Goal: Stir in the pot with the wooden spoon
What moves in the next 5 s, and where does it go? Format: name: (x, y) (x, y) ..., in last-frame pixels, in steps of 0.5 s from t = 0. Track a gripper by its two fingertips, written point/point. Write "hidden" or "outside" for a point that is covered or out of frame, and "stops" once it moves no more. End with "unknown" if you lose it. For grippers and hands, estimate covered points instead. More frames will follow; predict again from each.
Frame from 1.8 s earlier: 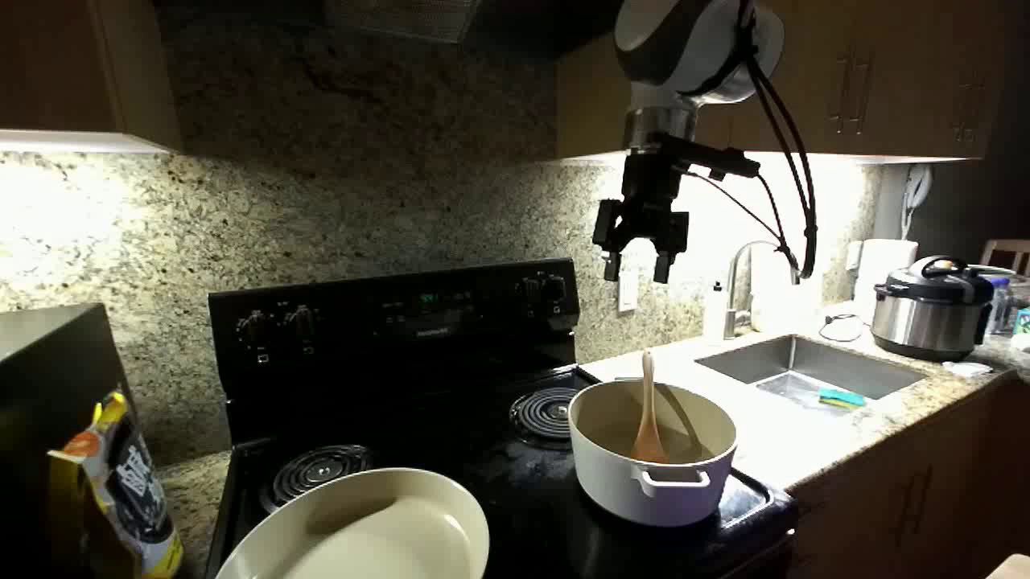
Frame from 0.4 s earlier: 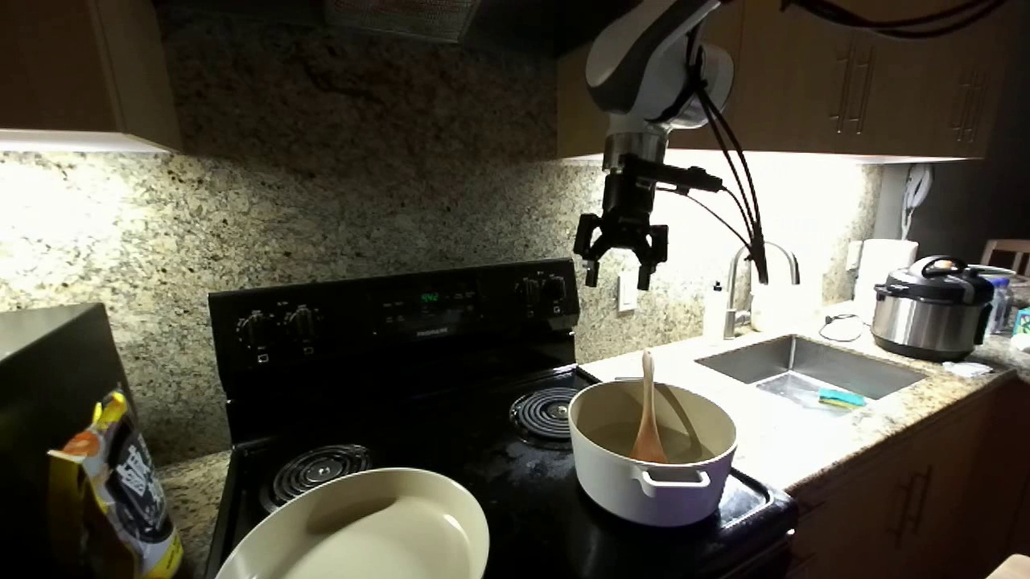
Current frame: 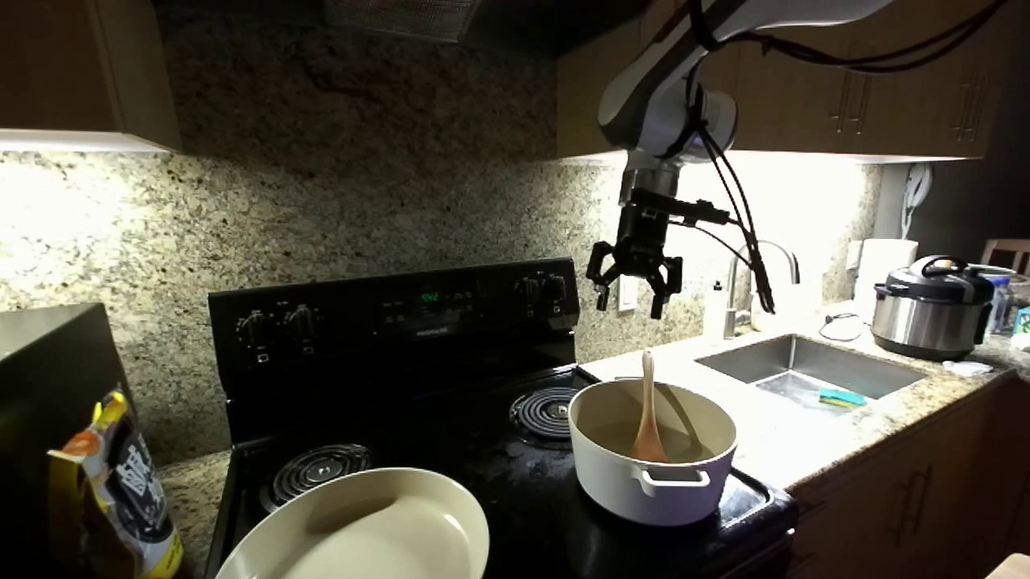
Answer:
wooden spoon: (649, 418) (649, 418) (649, 418) (649, 418) (649, 418) (644, 418) (635, 416) (629, 406) (638, 395) (655, 393) (634, 397)
gripper: (654, 320)/(604, 313) (664, 340)/(614, 328) (668, 352)/(619, 342) (667, 366)/(620, 357) (671, 375)/(629, 368) (656, 374)/(637, 370) (653, 371)/(639, 369) (648, 359)/(635, 357) (664, 336)/(652, 333) (683, 318)/(670, 317) (657, 327)/(645, 326)

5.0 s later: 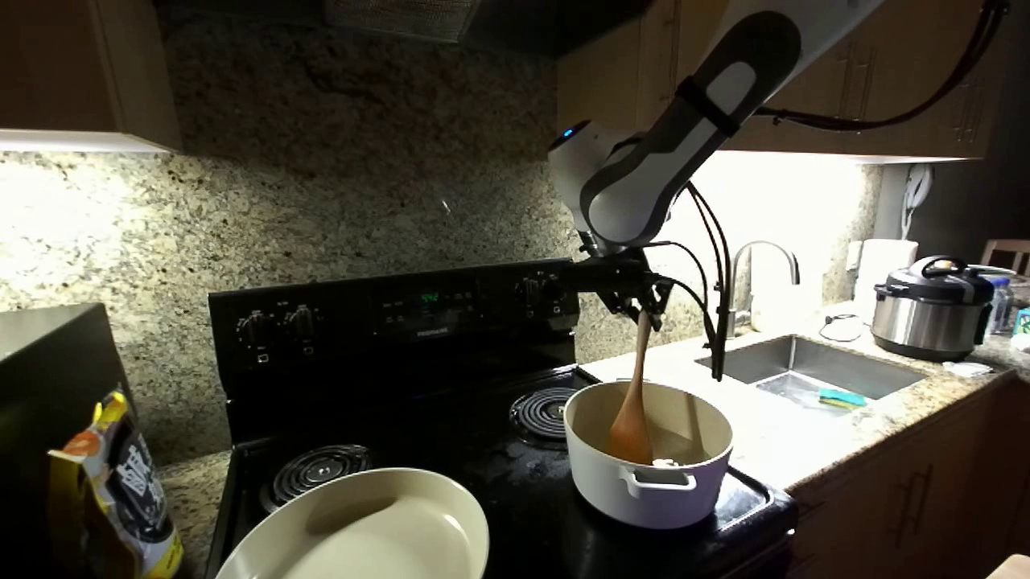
wooden spoon: (634, 397) (621, 396) (630, 398) (641, 400) (633, 400) (657, 405) (647, 403) (635, 401) (629, 401) stops
gripper: (657, 327)/(645, 326) (645, 329)/(632, 328) (667, 324)/(655, 323) (676, 334)/(664, 333) (660, 339)/(648, 338) (688, 339)/(675, 339) (684, 342)/(672, 342) (656, 341)/(644, 341) (677, 325)/(665, 325) (672, 329)/(660, 328) (637, 338)/(624, 339)

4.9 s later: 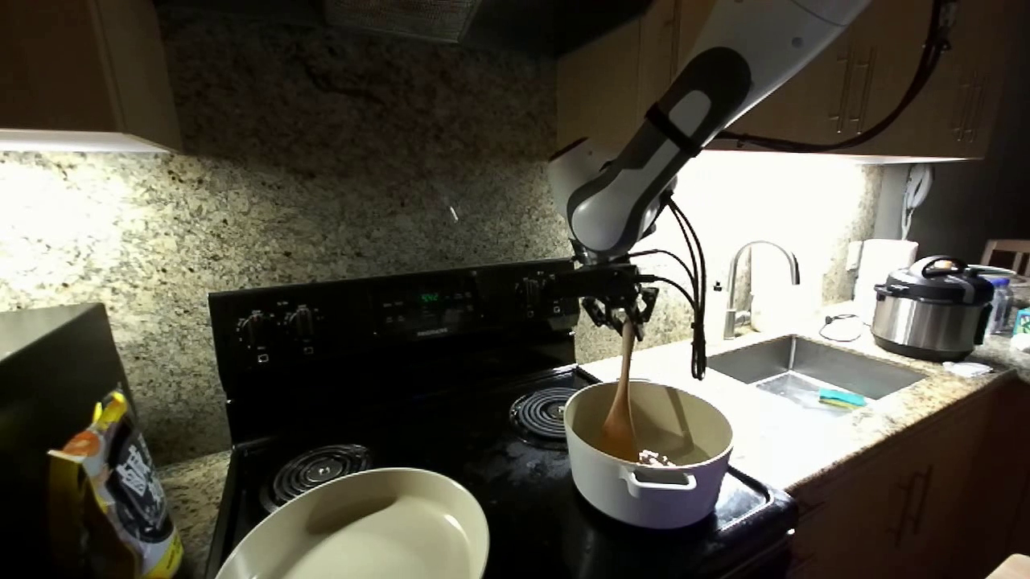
wooden spoon: (621, 404) (631, 405) (641, 407) (627, 406) (633, 400) (643, 405) (638, 408) (643, 405) (650, 402) (644, 402) (634, 403)
gripper: (640, 338)/(628, 338) (645, 333)/(633, 333) (663, 339)/(651, 340) (643, 346)/(630, 347) (649, 335)/(636, 336) (663, 339)/(651, 340) (661, 352)/(649, 353) (654, 347)/(641, 347) (672, 336)/(660, 335) (678, 348)/(666, 348) (655, 349)/(642, 349)

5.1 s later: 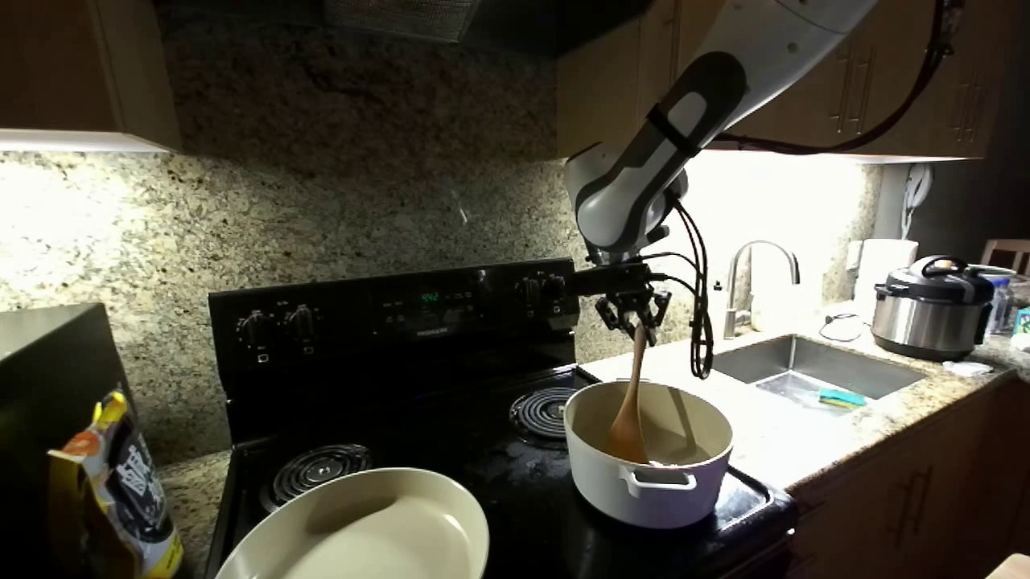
gripper: (652, 344)/(640, 344) (670, 333)/(658, 333) (695, 340)/(682, 340) (668, 345)/(655, 346) (642, 332)/(629, 333) (654, 326)/(641, 327) (658, 339)/(646, 340) (641, 346)/(628, 346) (648, 339)/(636, 339) (661, 342)/(648, 342) (646, 353)/(633, 352)

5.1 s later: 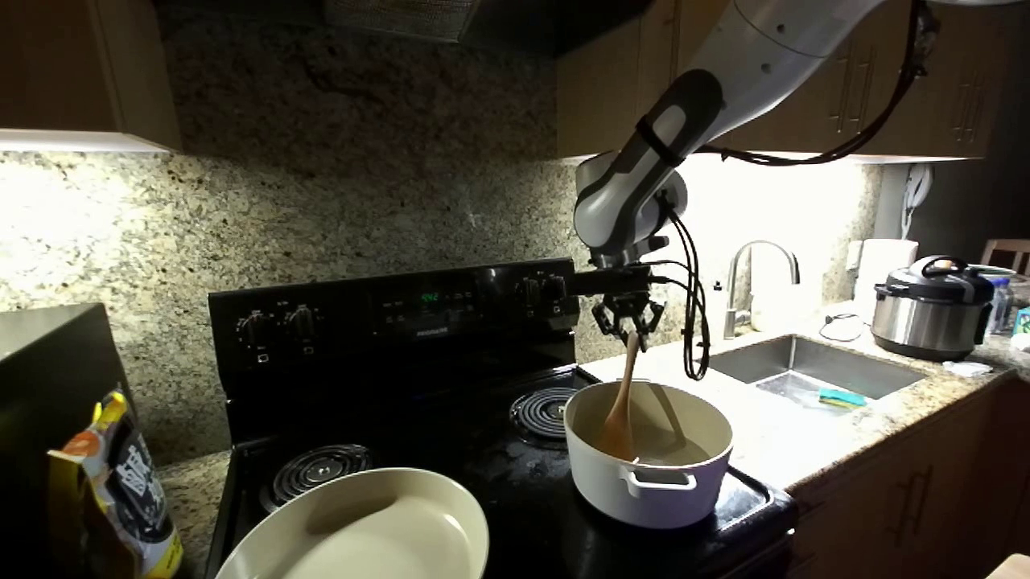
wooden spoon: (621, 407) (639, 395) (638, 398) (634, 402) (623, 400) (639, 391) (639, 400) (622, 397) (634, 389) (646, 396) (638, 398)
gripper: (643, 351)/(631, 351) (659, 337)/(647, 337) (672, 339)/(659, 339) (650, 341)/(638, 342) (635, 339)/(623, 339) (650, 325)/(637, 325) (648, 334)/(635, 335) (629, 333)/(616, 333) (644, 321)/(632, 321) (659, 328)/(647, 329) (639, 330)/(627, 332)

